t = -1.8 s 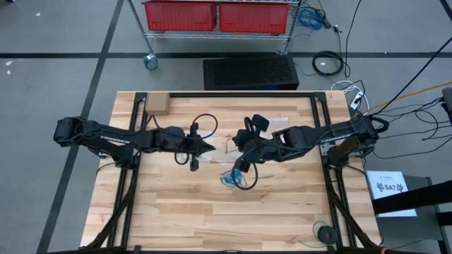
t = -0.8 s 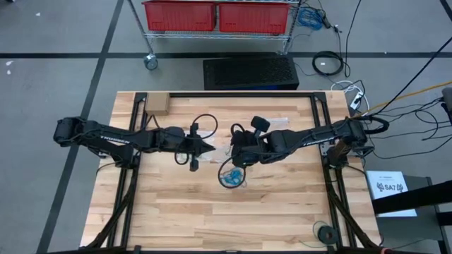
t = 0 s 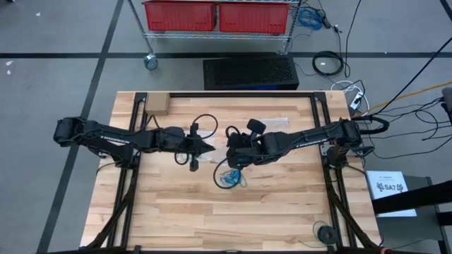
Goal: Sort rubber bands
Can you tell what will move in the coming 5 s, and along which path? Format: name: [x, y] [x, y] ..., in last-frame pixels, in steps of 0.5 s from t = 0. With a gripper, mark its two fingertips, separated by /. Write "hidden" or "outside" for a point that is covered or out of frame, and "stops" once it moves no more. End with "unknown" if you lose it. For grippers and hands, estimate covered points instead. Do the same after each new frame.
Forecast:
robot's right gripper: [237, 139]/[237, 139] [239, 135]/[239, 135] [230, 147]/[230, 147] [225, 150]/[225, 150] [219, 154]/[220, 148] [240, 151]/[240, 147] [245, 182]/[246, 180] [241, 187]/[246, 177] [245, 178]/[246, 177] [252, 169]/[252, 169] [245, 161]/[245, 161]

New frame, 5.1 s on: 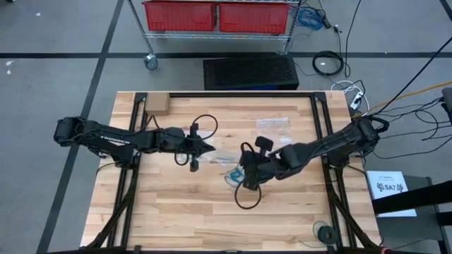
clear plastic zip bag: [221, 157] [221, 152] [220, 147] [216, 138] [214, 136] [214, 136] [214, 140] [215, 147] [215, 150] stops
grey-blue rubber band: [224, 161] [223, 156] [222, 150] [215, 142] [212, 140] [211, 140] [212, 143] [213, 150] [213, 152] stops
grey-blue rubber band: [232, 172] [227, 171] [222, 170] [220, 169] [219, 169] [217, 169] [215, 166] [214, 156] [214, 151] stops
robot's left gripper: [215, 149]/[215, 149] [215, 149]/[215, 149] [215, 144]/[215, 144] [207, 133]/[207, 133] [204, 132]/[204, 132] [204, 132]/[204, 132] [204, 133]/[204, 133] [206, 143]/[206, 143] [206, 144]/[206, 144] stops
robot's right gripper: [244, 161]/[244, 161] [238, 149]/[238, 149] [238, 151]/[238, 151] [229, 170]/[229, 170] [226, 175]/[227, 169] [226, 171]/[226, 171] [219, 164]/[219, 164] [218, 147]/[218, 147] [216, 148]/[216, 148] [220, 144]/[220, 144] [219, 146]/[219, 146]

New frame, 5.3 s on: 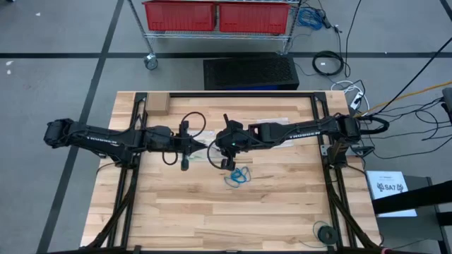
grey-green rubber band: [244, 175] [244, 175] [244, 175] [244, 175] [244, 175] [244, 175] [241, 175] [237, 174] [236, 174] [233, 176] [232, 177]
robot's right gripper: [217, 150]/[218, 147] [233, 153]/[234, 143] [253, 173]/[255, 164] [248, 169]/[252, 162] [250, 182]/[252, 174] [249, 178]/[249, 177] [252, 167]/[252, 167] [245, 159]/[245, 159] [243, 154]/[243, 154] [259, 159]/[259, 159] [236, 163]/[236, 163]

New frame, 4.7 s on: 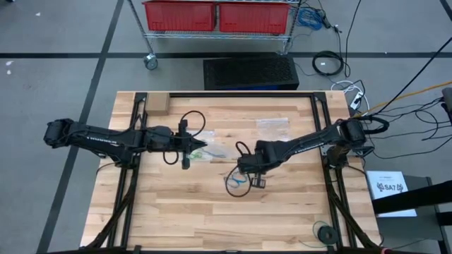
grey-green rubber band: [232, 177] [232, 177] [229, 178] [213, 174] [208, 163] [216, 155] [220, 151] [222, 147] [222, 146] [220, 151] hidden
robot's right gripper: [256, 166]/[256, 166] [231, 161]/[231, 161] [228, 177]/[228, 177] [221, 165]/[221, 165] [220, 151]/[220, 151] [224, 147]/[224, 147] [225, 144]/[225, 144] [228, 140]/[228, 140] [229, 138]/[229, 138] [228, 146]/[228, 146] [223, 155]/[223, 155]

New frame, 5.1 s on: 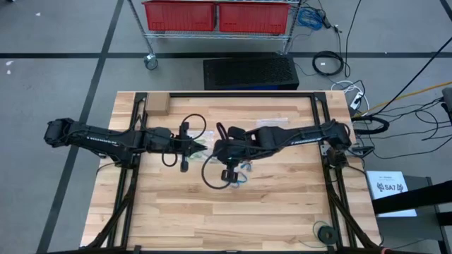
clear plastic zip bag: [218, 155] [218, 155] [218, 155] [218, 155] [218, 155] [218, 155] [218, 155] [218, 155] [218, 155] [221, 152] [229, 140]
grey-blue rubber band: hidden hidden hidden [215, 158] [215, 158] hidden hidden hidden hidden [218, 155] [226, 141]
grey-blue rubber band: [213, 157] [213, 157] [213, 157] [213, 157] [213, 157] hidden hidden hidden hidden [216, 153] [225, 141]
grey-green rubber band: hidden hidden hidden hidden [213, 153] hidden hidden hidden hidden [217, 153] [227, 141]
robot's left gripper: [207, 148]/[207, 148] [207, 148]/[207, 148] [207, 148]/[207, 148] [207, 148]/[207, 148] [207, 148]/[207, 148] [207, 148]/[207, 148] [207, 148]/[207, 148] [207, 148]/[207, 148] [207, 148]/[207, 148] [207, 147]/[207, 147] [223, 135]/[223, 135]
robot's right gripper: [221, 157]/[221, 157] [215, 152]/[215, 152] [221, 153]/[221, 153] [220, 148]/[220, 148] [219, 151]/[219, 151] [218, 152]/[218, 152] [216, 147]/[216, 146] [214, 156]/[216, 145] [246, 143]/[246, 139] [260, 160]/[260, 160] [252, 163]/[252, 163]

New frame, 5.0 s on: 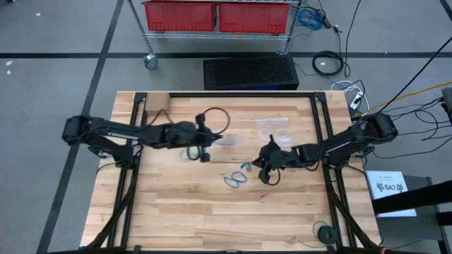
clear plastic zip bag: [230, 141] [229, 135] [232, 140] [232, 142] [227, 147] [228, 154] [230, 154] stops
grey-blue rubber band: [226, 143] [226, 134] [227, 133] [227, 133] hidden [223, 152] [225, 152] [225, 152] [226, 150] [228, 152] [230, 152]
grey-blue rubber band: [225, 142] [225, 134] [226, 135] [226, 133] hidden [222, 157] [222, 157] [222, 156] [224, 155] [231, 157] [236, 157]
grey-green rubber band: [227, 142] [227, 134] [228, 134] [228, 133] hidden [224, 167] [224, 167] [224, 166] [227, 166] [234, 164] [239, 163]
teal rubber band: [246, 167] [246, 167] [246, 167] [246, 167] [247, 167] [251, 167] [251, 167] [252, 166] [254, 165] [259, 166] [263, 169]
robot's left gripper: [222, 136]/[222, 136] [229, 142]/[229, 142] [232, 160]/[231, 164] [233, 157]/[232, 164] [227, 156]/[227, 156] [227, 142]/[227, 142] [228, 142]/[227, 146] [228, 138]/[227, 145] [227, 131]/[227, 137] [227, 129]/[227, 136] [232, 140]/[230, 147]
robot's right gripper: [252, 163]/[252, 163] [256, 164]/[256, 164] [255, 159]/[256, 158] [249, 142]/[254, 140] [241, 139]/[244, 137] [239, 136]/[239, 136] [246, 138]/[247, 137] [241, 146]/[247, 141] [243, 141]/[243, 141] [241, 139]/[241, 139] [243, 144]/[243, 144]

